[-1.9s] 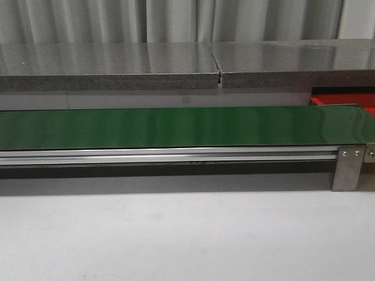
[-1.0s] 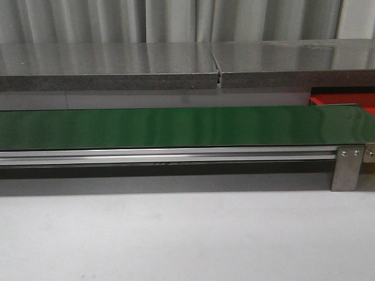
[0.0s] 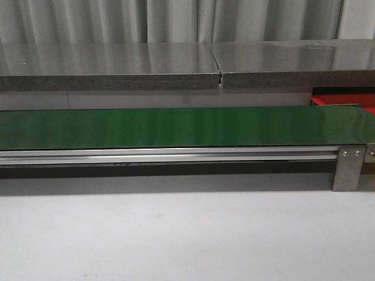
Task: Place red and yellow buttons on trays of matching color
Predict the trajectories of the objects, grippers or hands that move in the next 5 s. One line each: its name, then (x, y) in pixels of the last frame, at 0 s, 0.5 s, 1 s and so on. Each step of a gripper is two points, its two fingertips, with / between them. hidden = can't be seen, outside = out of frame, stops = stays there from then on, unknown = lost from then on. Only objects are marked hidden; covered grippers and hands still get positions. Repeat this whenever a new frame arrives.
yellow push button: hidden hidden hidden hidden hidden (17, 109) (32, 109) (52, 109) (73, 109) (92, 109) (111, 109)

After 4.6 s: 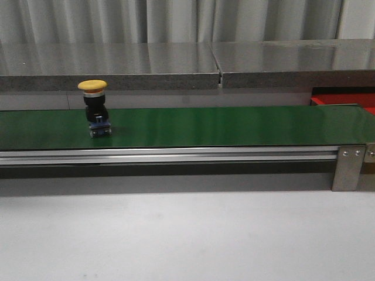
yellow push button: (96, 109) (115, 108) (134, 108) (154, 108) (172, 108) (192, 107) (211, 107) (231, 106) (265, 90) (336, 73) hidden
red push button: hidden hidden hidden hidden (2, 111) (16, 110) (34, 110) (55, 109) (74, 109) (94, 108) (113, 108)
robot's right gripper: outside outside outside outside outside (328, 20)/(368, 14) (254, 47)/(291, 41) (229, 88)/(262, 82) (239, 92)/(257, 89) (329, 51)/(351, 51) outside

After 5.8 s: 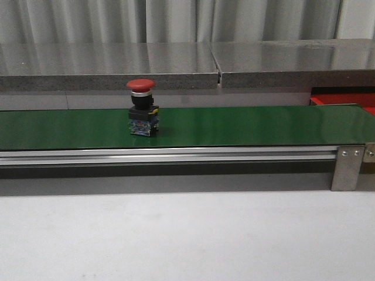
red push button: (143, 108) (162, 107) (181, 107) (202, 107) (222, 106) (246, 96) (270, 84) (311, 71) hidden hidden hidden
robot's right gripper: outside outside outside (339, 68)/outside (259, 66)/(296, 62) (237, 86)/(269, 80) (243, 94)/(260, 91) (300, 58)/(320, 56) outside outside (369, 108)/outside

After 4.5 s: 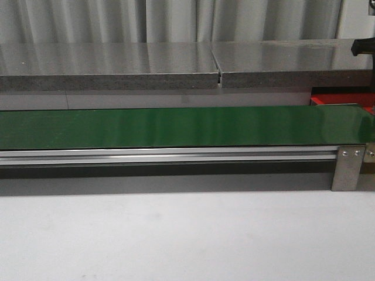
robot's right gripper: outside (369, 108)/outside outside outside outside outside stops

